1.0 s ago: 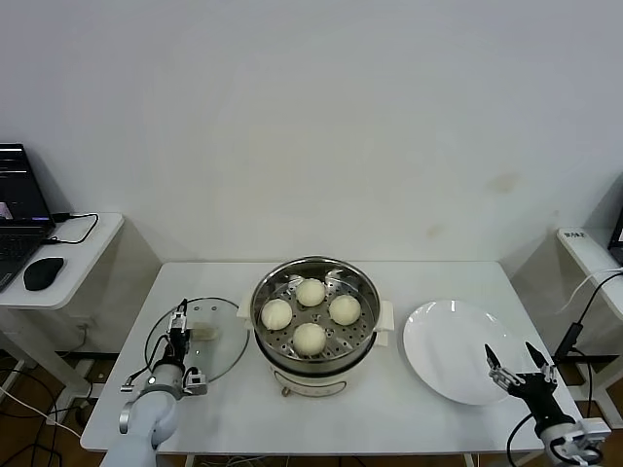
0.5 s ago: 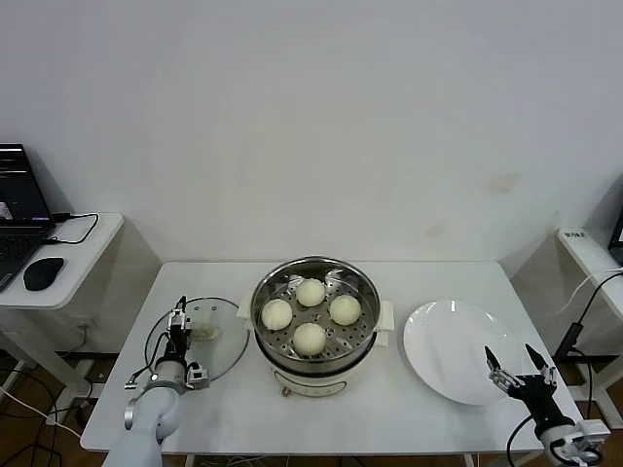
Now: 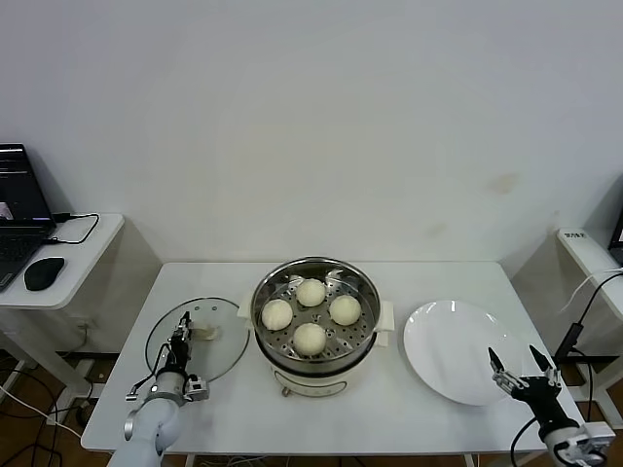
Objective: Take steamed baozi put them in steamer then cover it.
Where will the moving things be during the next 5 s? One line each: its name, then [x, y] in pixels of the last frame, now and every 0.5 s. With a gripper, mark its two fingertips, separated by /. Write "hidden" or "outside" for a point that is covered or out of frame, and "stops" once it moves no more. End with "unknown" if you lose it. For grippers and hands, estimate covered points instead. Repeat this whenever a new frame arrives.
glass lid with cream handle: [197, 341] [197, 341] [183, 340] [164, 332] [161, 311] [206, 303] [262, 297] [289, 301] [316, 305] stops
robot's left gripper: [186, 311]/[189, 322] [187, 315]/[188, 317] [178, 312]/[178, 314] [156, 303]/[157, 305] [136, 284]/[137, 287] [185, 268]/[186, 271] [245, 261]/[245, 264] [293, 260]/[294, 263] [309, 266]/[310, 269] stops
robot's right gripper: [528, 347]/[489, 348] [527, 348]/[488, 349] [521, 345]/[483, 346] [513, 336]/[476, 338] [508, 331]/[471, 333] [514, 331]/[476, 332] [514, 334]/[477, 334] [517, 337]/[480, 337] stops

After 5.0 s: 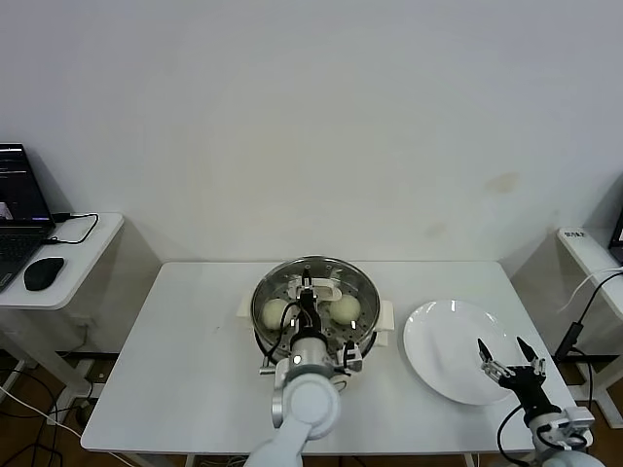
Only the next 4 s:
robot's left gripper: [306, 270]/[307, 272] [308, 272]/[308, 275] [311, 268]/[314, 282] [304, 265]/[312, 294] [292, 264]/[304, 294] [207, 272]/[240, 297] [159, 337]/[203, 349] [139, 366]/[186, 372] [134, 372]/[183, 376]
robot's right gripper: [516, 339]/[479, 339] [515, 340]/[478, 340] [515, 341]/[479, 341] [512, 342]/[476, 342] [512, 343]/[476, 343] [491, 340]/[454, 343] [471, 344]/[434, 351] [475, 349]/[437, 355] [478, 344]/[439, 350]

